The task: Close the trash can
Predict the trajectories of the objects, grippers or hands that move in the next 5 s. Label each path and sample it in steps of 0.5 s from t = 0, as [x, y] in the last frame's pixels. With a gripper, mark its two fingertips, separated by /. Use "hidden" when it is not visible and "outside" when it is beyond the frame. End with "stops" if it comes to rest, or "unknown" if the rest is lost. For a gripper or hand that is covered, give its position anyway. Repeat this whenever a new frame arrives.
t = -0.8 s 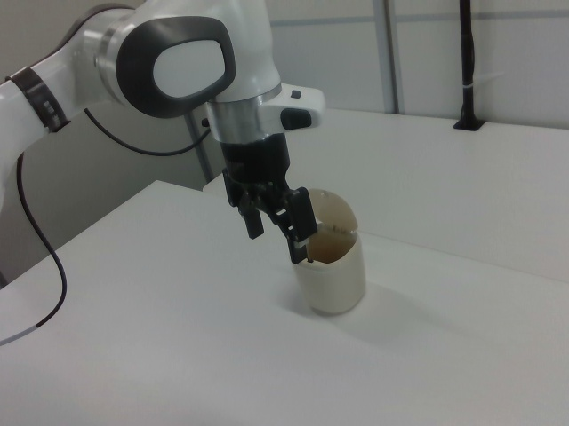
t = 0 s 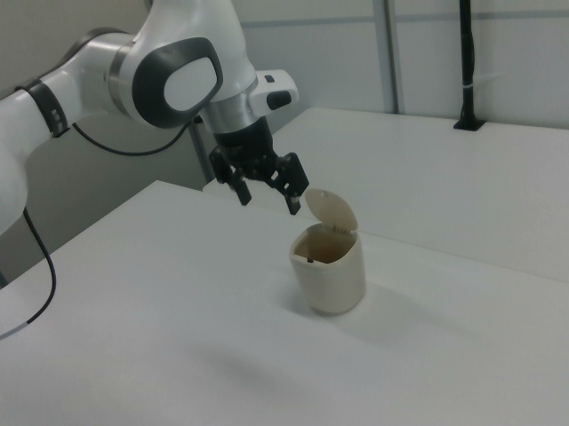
beige trash can lid: [332, 210] [332, 210] [332, 210] [332, 210] [330, 215] [327, 228] [325, 240] stops
gripper: [295, 212]/[250, 204] [330, 178]/[292, 166] [345, 186]/[313, 174] [343, 183]/[326, 177] [338, 190]/[338, 190] [319, 228]/[318, 228] [310, 250]/[310, 250] [310, 255]/[309, 255] [311, 240]/[305, 239] [297, 232]/[268, 226] [291, 232]/[248, 223]

